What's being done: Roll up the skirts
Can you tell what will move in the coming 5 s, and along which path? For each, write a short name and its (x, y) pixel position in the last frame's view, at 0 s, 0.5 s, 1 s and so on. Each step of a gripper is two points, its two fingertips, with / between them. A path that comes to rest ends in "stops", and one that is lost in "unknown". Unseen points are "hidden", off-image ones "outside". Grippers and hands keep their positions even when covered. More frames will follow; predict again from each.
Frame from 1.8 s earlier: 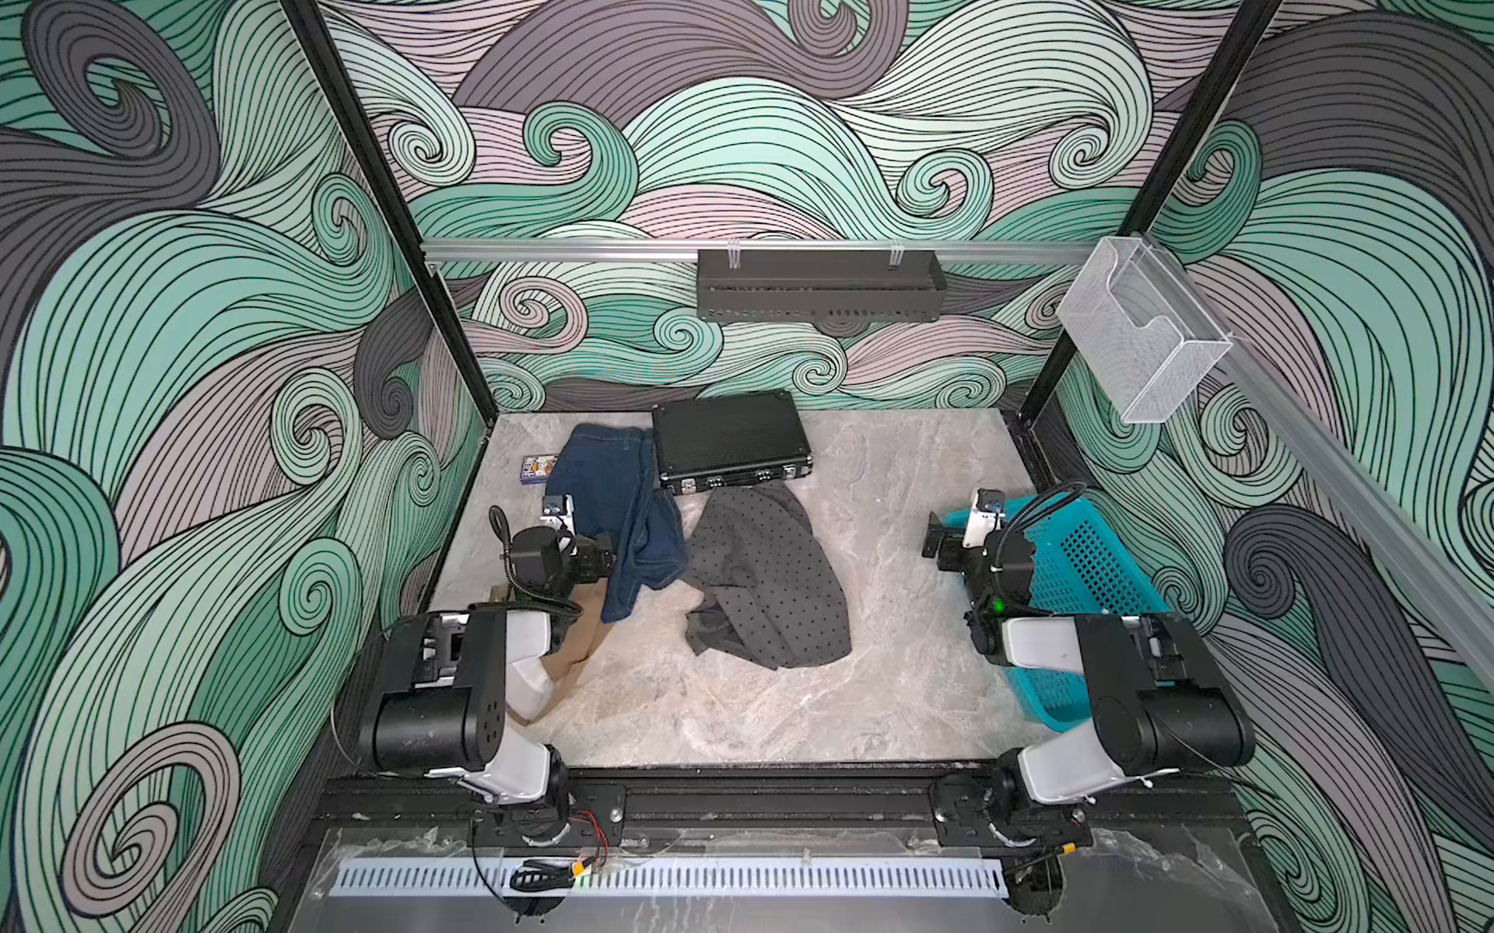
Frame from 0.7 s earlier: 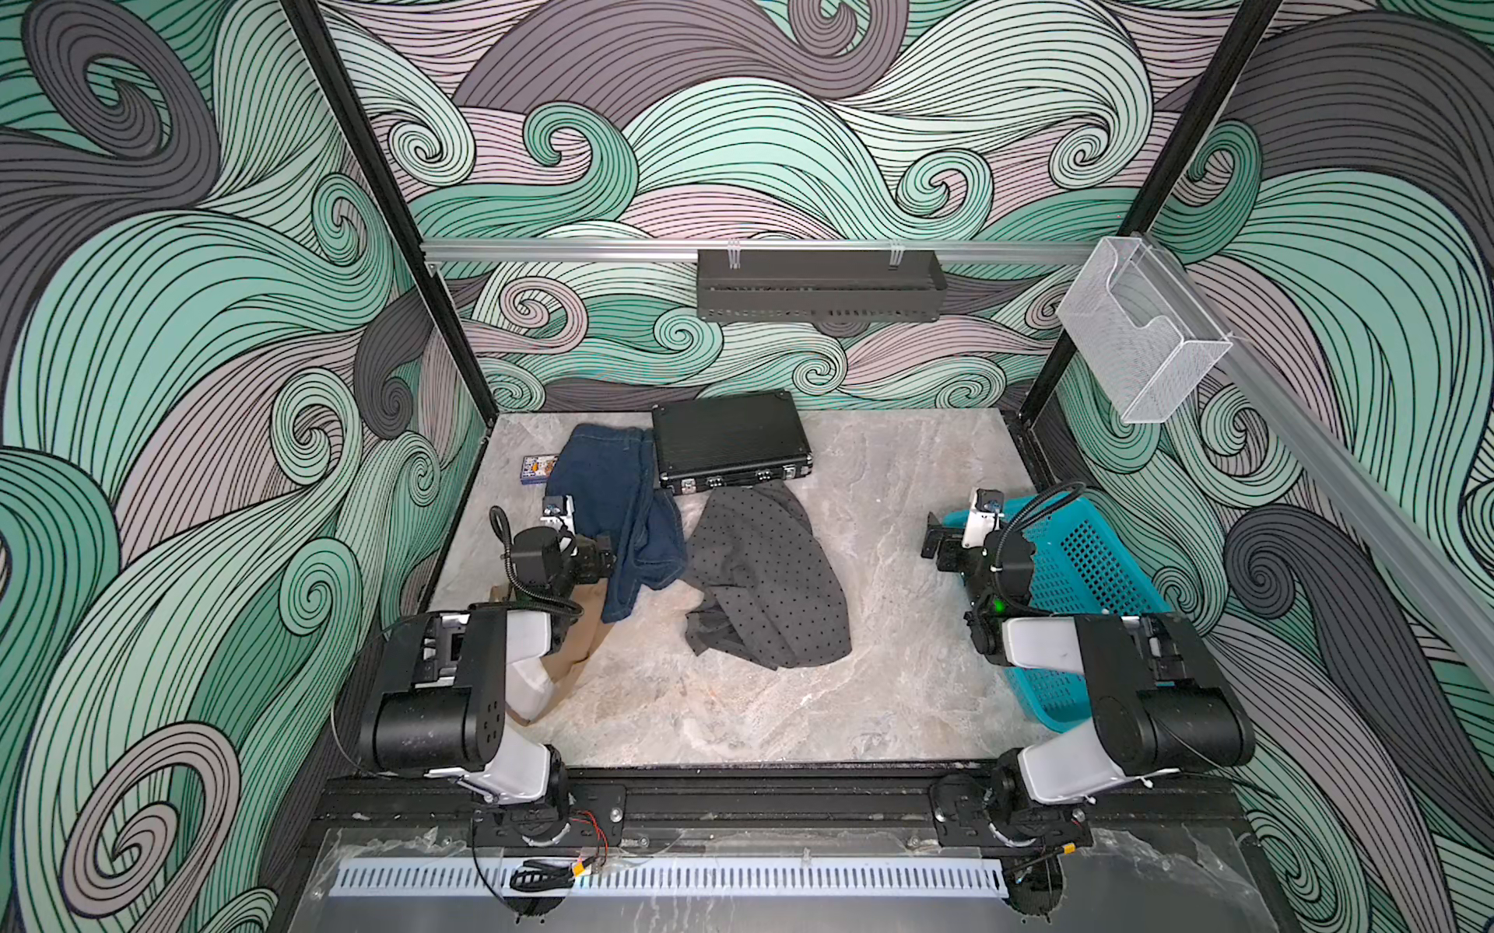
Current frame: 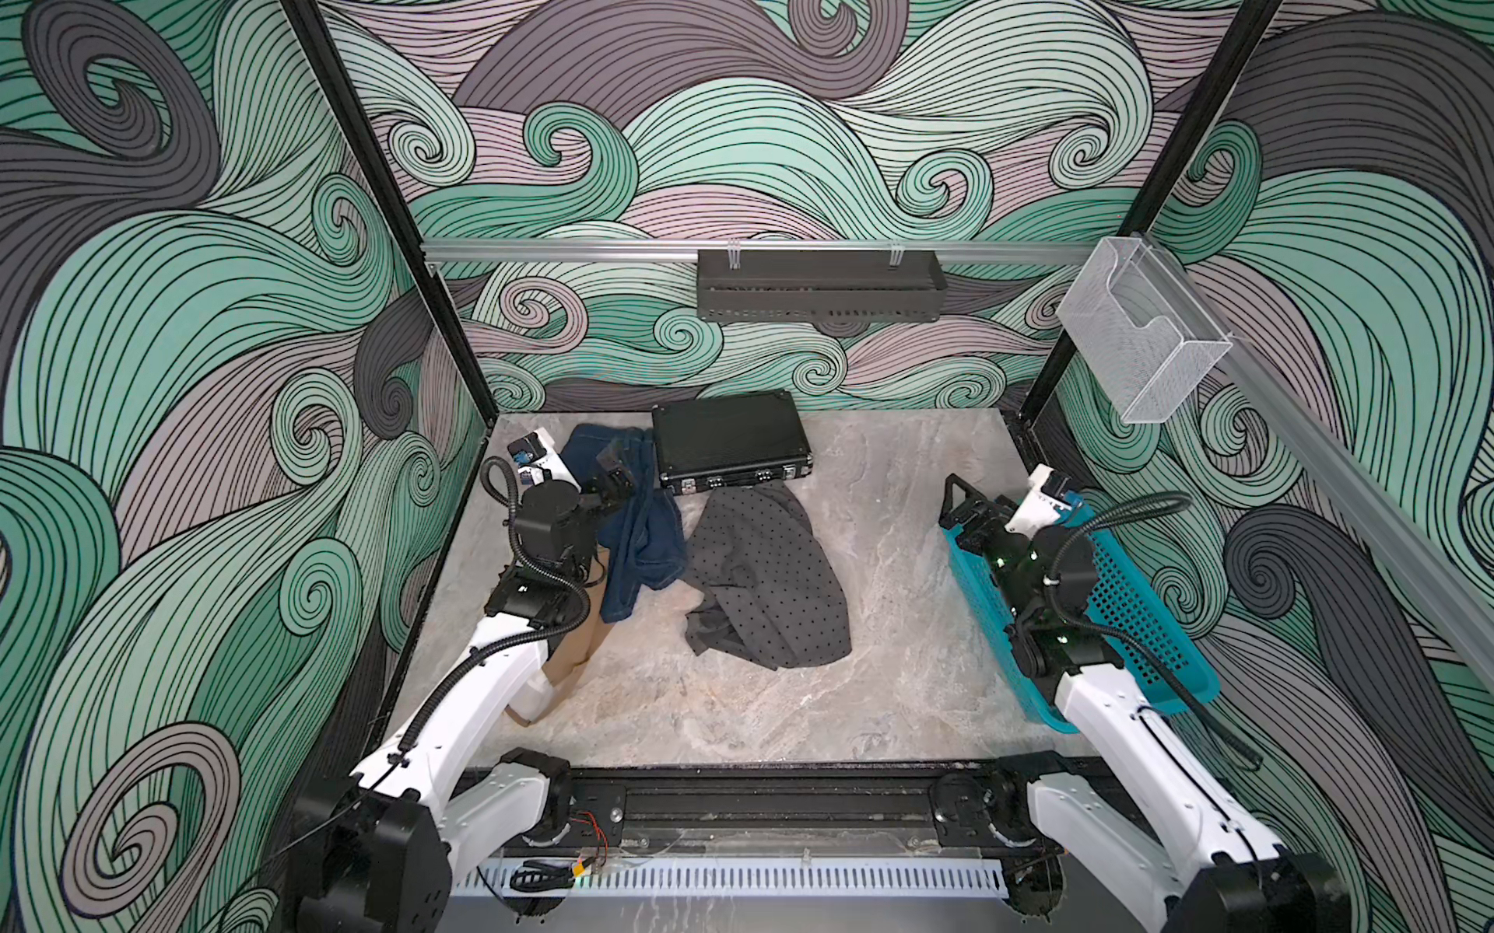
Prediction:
grey polka-dot skirt: (766, 583) (766, 585) (767, 589) (774, 592) (791, 592) (801, 595) (819, 597) (819, 595) (803, 594) (754, 584) (691, 599)
blue denim skirt: (616, 506) (613, 502) (594, 487) (580, 476) stops
tan skirt with white lining: (537, 646) (537, 646) (514, 631) (494, 616) stops
small card box: hidden (539, 466) (528, 458) (517, 448) stops
left gripper: (612, 446)/(630, 487) (680, 558)/(649, 593) (650, 557)/(610, 592) (651, 540)/(620, 571) (738, 574)/(721, 590) (763, 599)/(745, 618) (777, 532)/(768, 546) (760, 588)/(729, 622) (756, 545)/(735, 569) (756, 482)/(751, 493) (713, 457)/(690, 493)
right gripper: (952, 476)/(943, 522) (801, 573)/(803, 613) (789, 610)/(795, 643) (827, 612)/(833, 638) (859, 604)/(864, 620) (857, 634)/(861, 655) (868, 616)/(873, 641) (861, 629)/(867, 659) (864, 629)/(871, 652) (865, 617)/(882, 643) (852, 585)/(867, 616)

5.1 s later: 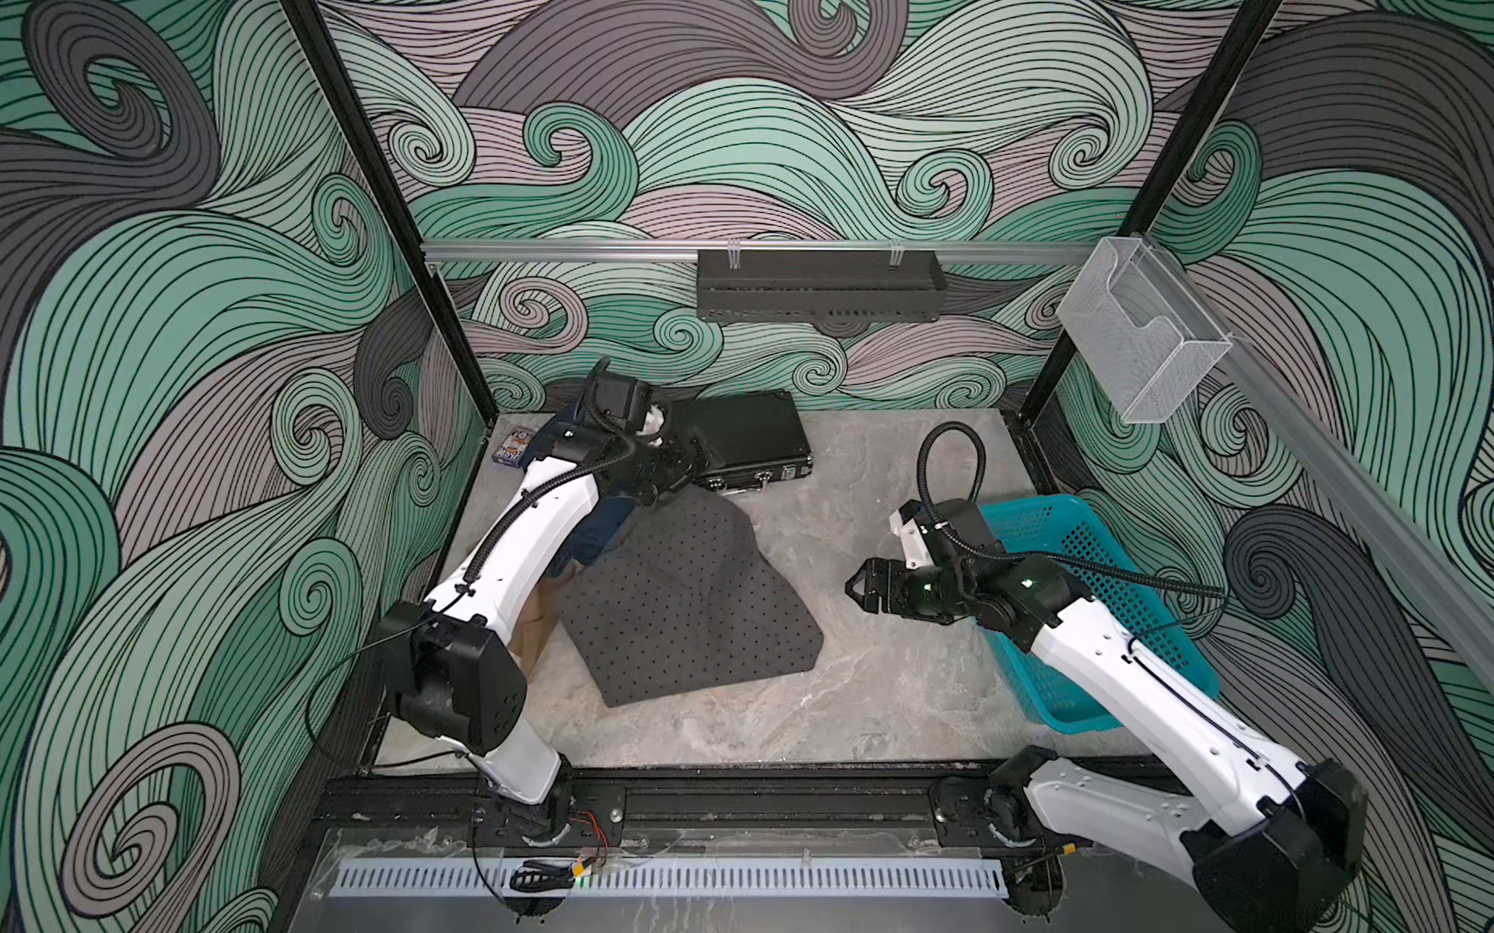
grey polka-dot skirt: (684, 604) (682, 599) (741, 598) (800, 596) (816, 596) (802, 599) (796, 599) (793, 592) (791, 546) (784, 513) (771, 506)
left gripper: (703, 453)/(675, 494) (574, 574)/(546, 625) (647, 569)/(620, 614) (720, 564)/(694, 604) (754, 535)/(729, 567) (761, 489)/(737, 514) (759, 487)/(734, 503) (762, 476)/(746, 488) (767, 425)/(760, 437) (769, 395)/(764, 406) (770, 384)/(765, 396)
right gripper: (850, 578)/(861, 609) (801, 562)/(794, 592) (815, 559)/(814, 586) (830, 556)/(835, 579) (822, 575)/(829, 599) (800, 609)/(805, 638) (801, 621)/(809, 652) (788, 623)/(803, 658) (755, 621)/(787, 667) (754, 612)/(792, 659) (773, 603)/(807, 642)

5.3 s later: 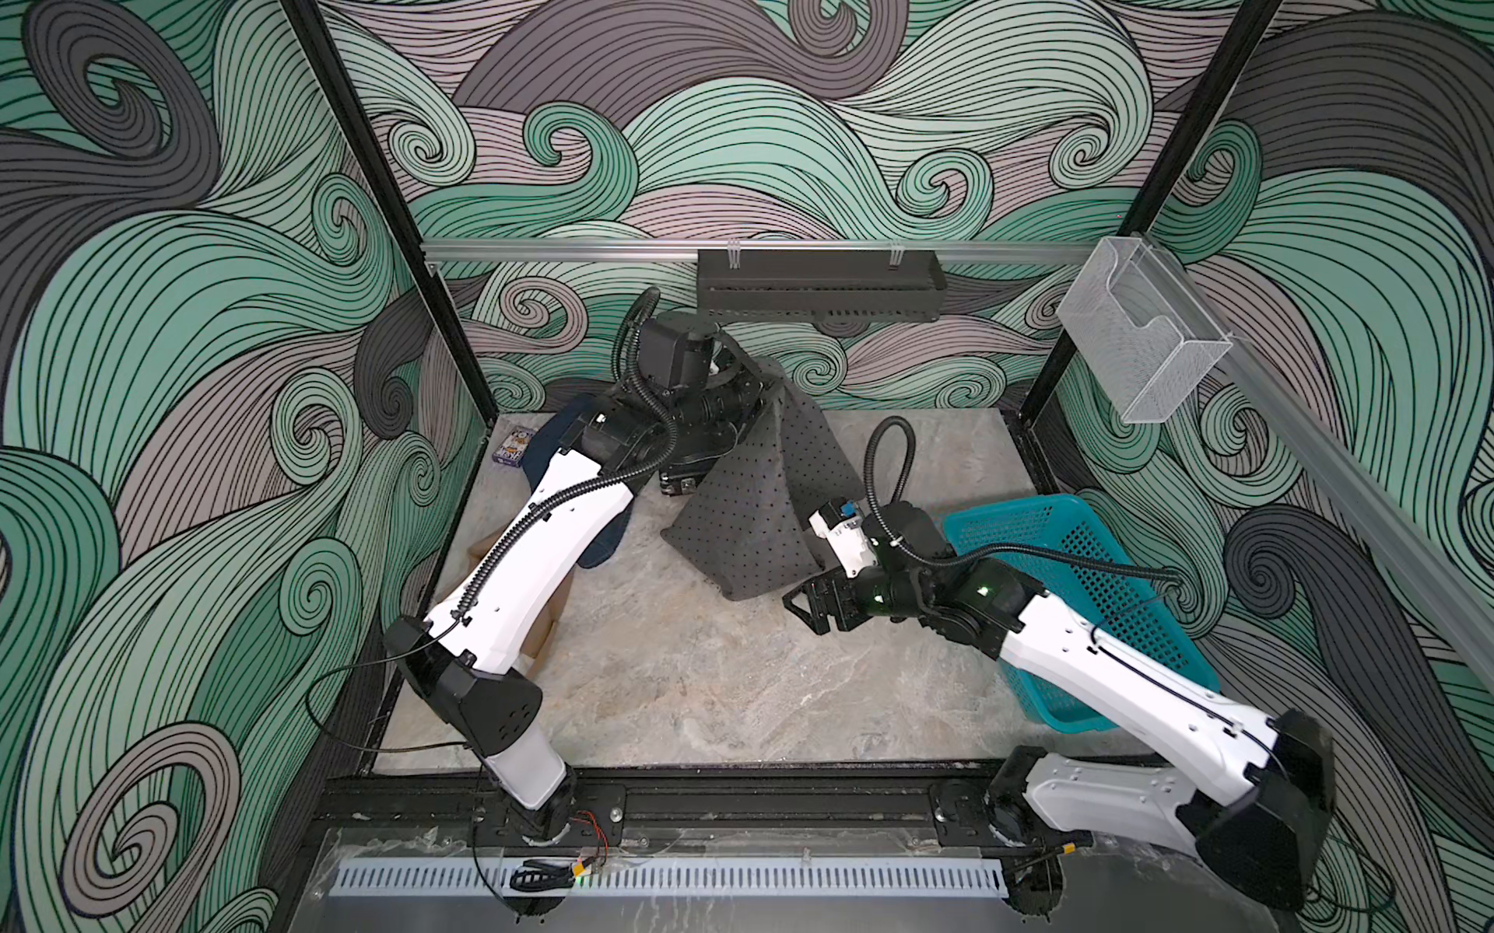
grey polka-dot skirt: (763, 501) (759, 496) (756, 492) (757, 493) (760, 503) (764, 545) (768, 588) (768, 613) stops
left gripper: (770, 378)/(766, 390) (765, 375)/(760, 387) (761, 373)/(756, 385) (751, 372)/(746, 384) (703, 388)/(698, 408) (673, 486)/(650, 534) (642, 583)/(602, 660) (645, 601)/(602, 663) (647, 627)/(613, 673) (645, 616)/(621, 652) (646, 532)/(621, 564)
right gripper: (784, 597)/(817, 632) (783, 572)/(817, 609) (781, 554)/(817, 591) (781, 557)/(815, 586) (806, 557)/(820, 573) (821, 612)/(835, 628) (836, 667)/(850, 683) (849, 629)/(858, 657) (866, 613)/(870, 639) (866, 602)/(869, 628) (786, 611)/(789, 641)

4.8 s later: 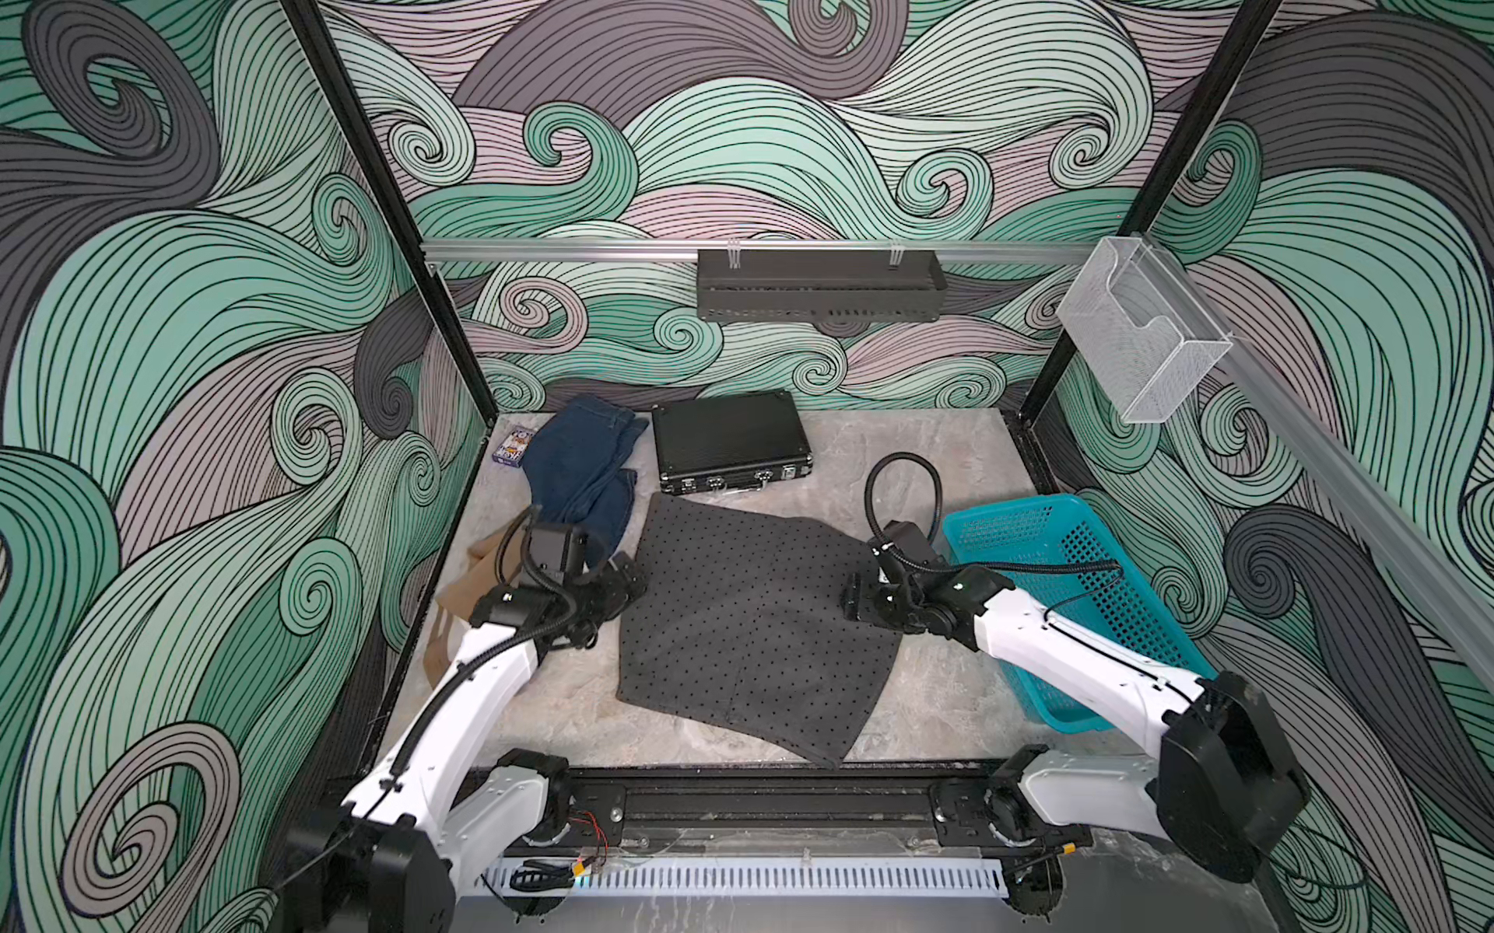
left gripper: (642, 571)/(623, 604) (651, 473)/(619, 504) (653, 480)/(629, 504) (650, 497)/(627, 519) (655, 511)/(633, 536) (652, 526)/(637, 546) (635, 520)/(624, 534) (629, 505)/(621, 516) (741, 480)/(728, 492) (804, 477)/(783, 493) (806, 484)/(767, 510)
right gripper: (850, 588)/(852, 618) (691, 646)/(696, 676) (613, 652)/(625, 682) (614, 676)/(626, 699) (663, 690)/(677, 711) (677, 714)/(689, 735) (683, 722)/(695, 741) (710, 711)/(723, 729) (806, 679)/(817, 696) (860, 671)/(870, 689) (881, 664)/(892, 687)

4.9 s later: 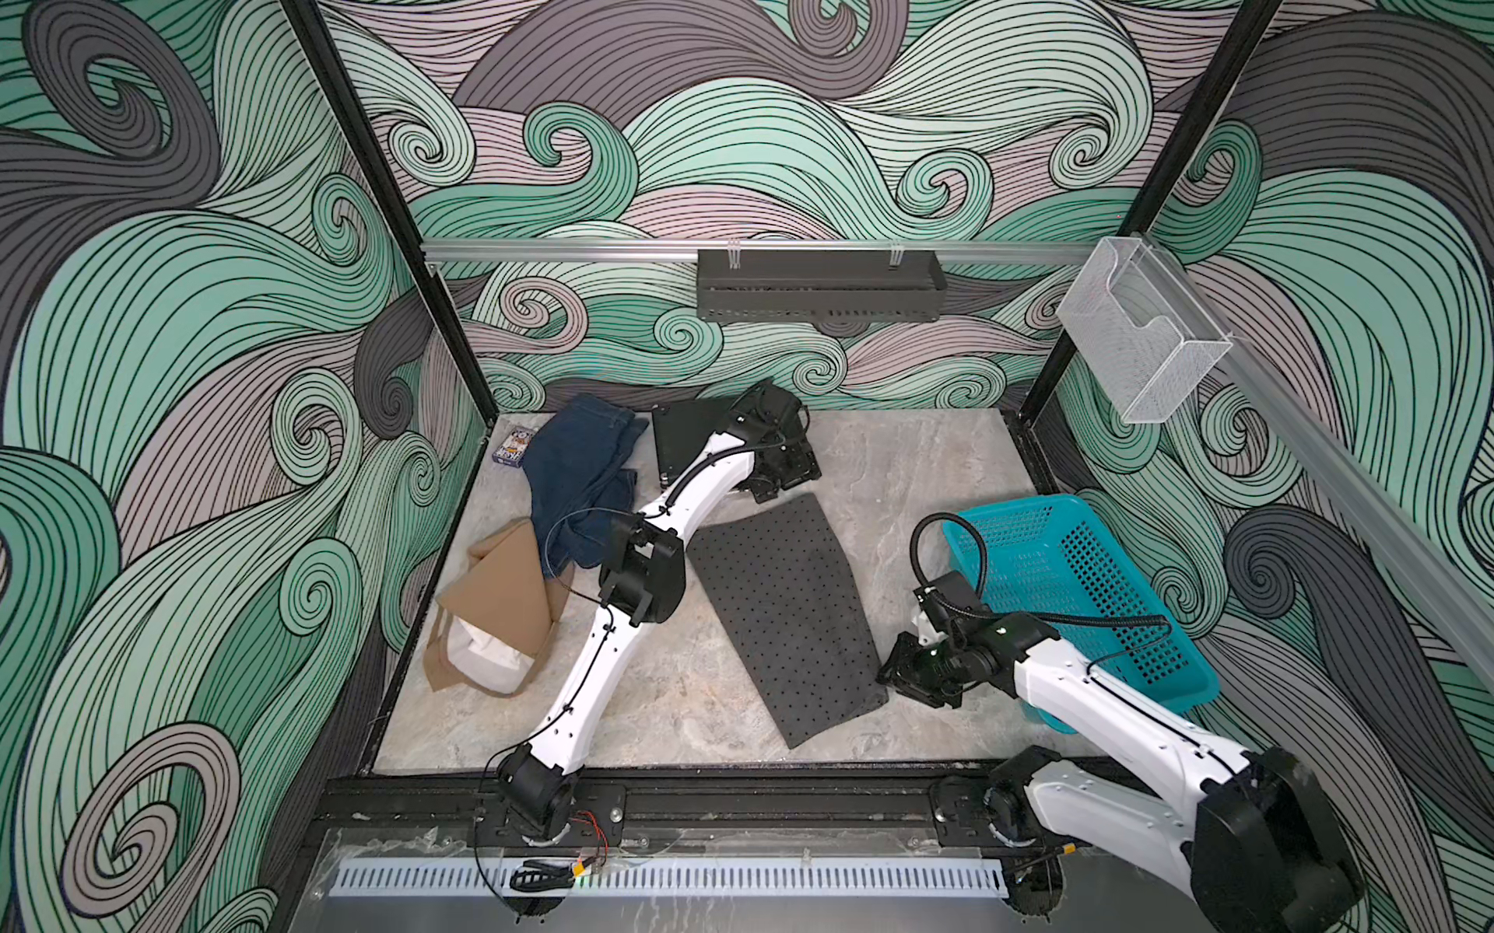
grey polka-dot skirt: (784, 613) (788, 613) (792, 613) (796, 611) (782, 602) (782, 602) (780, 600) (780, 597) (765, 600) (744, 606) (742, 602)
left gripper: (817, 473)/(777, 497) (764, 527)/(728, 560) (722, 567)/(691, 606) (726, 555)/(705, 581) (714, 520)/(689, 543) (696, 508)/(668, 543) (672, 537)/(664, 572) (643, 541)/(649, 579) (641, 574)/(635, 619) (655, 625)/(629, 673) (653, 627)/(633, 658)
right gripper: (882, 667)/(894, 690) (877, 650)/(884, 675) (870, 634)/(873, 659) (852, 618)/(861, 641) (843, 623)/(847, 651) (829, 627)/(840, 660) (792, 701)/(824, 730) (773, 709)/(811, 733) (731, 680)/(758, 701) (680, 664)/(692, 685) (681, 683)/(696, 704)

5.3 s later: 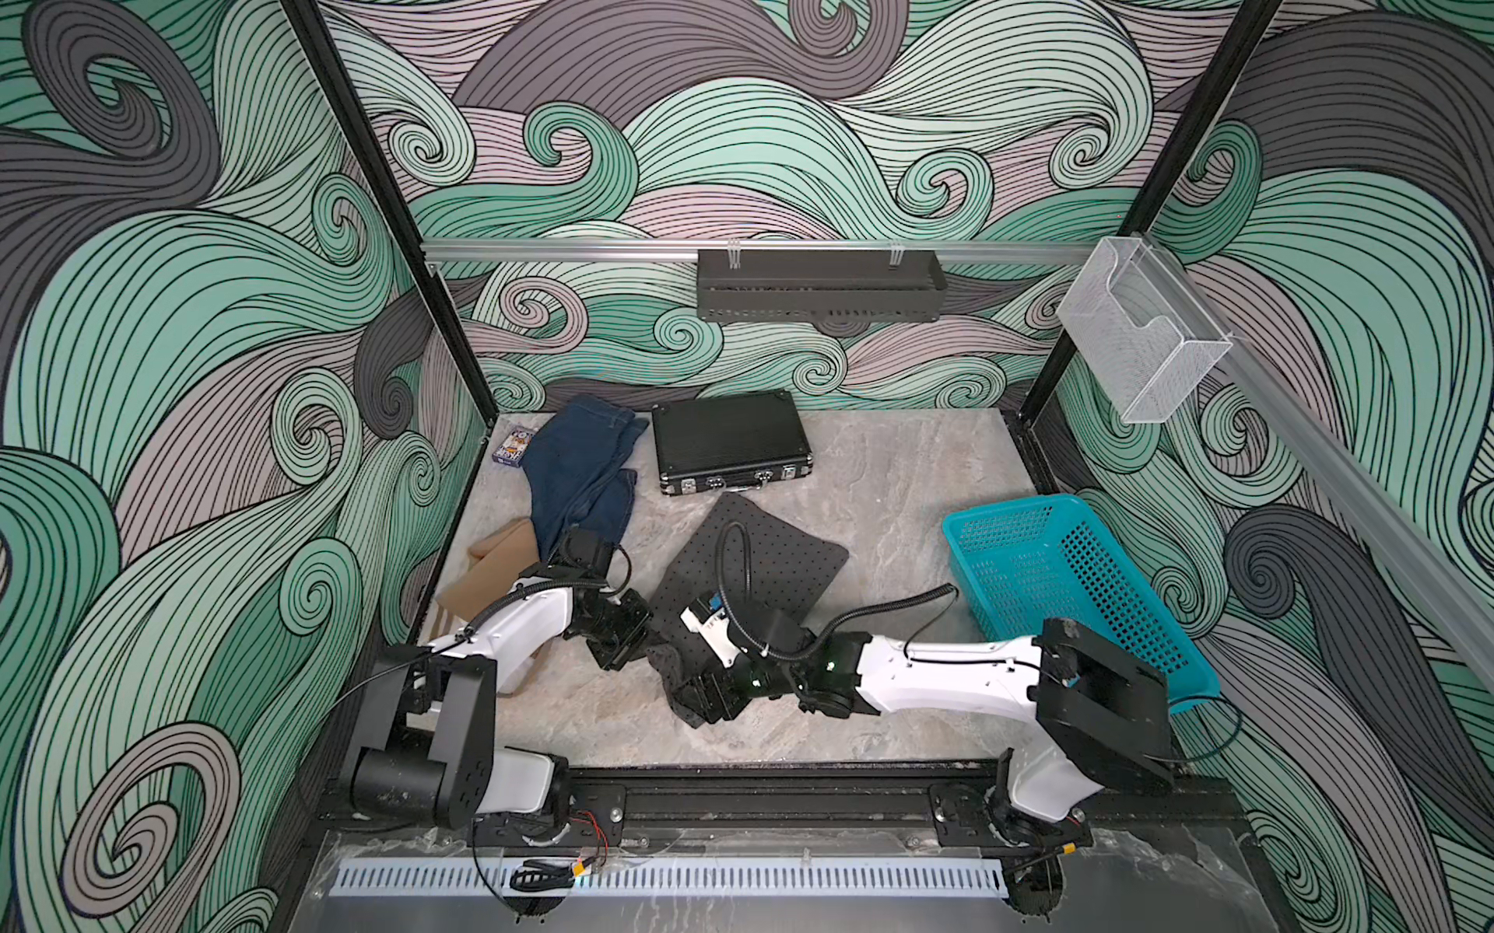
left gripper: (651, 627)/(635, 648) (646, 626)/(632, 642) (642, 618)/(628, 634) (638, 605)/(624, 621) (654, 576)/(640, 592) (672, 576)/(648, 601) (689, 585)/(654, 620) (700, 582)/(660, 613) stops
right gripper: (682, 695)/(698, 716) (690, 731)/(712, 755) (686, 737)/(700, 760) (710, 702)/(724, 724) (719, 663)/(733, 682) (719, 653)/(734, 671) (719, 651)/(735, 667) (728, 647)/(746, 667) (762, 653)/(774, 680) (746, 708)/(761, 732) (745, 711)/(761, 737)

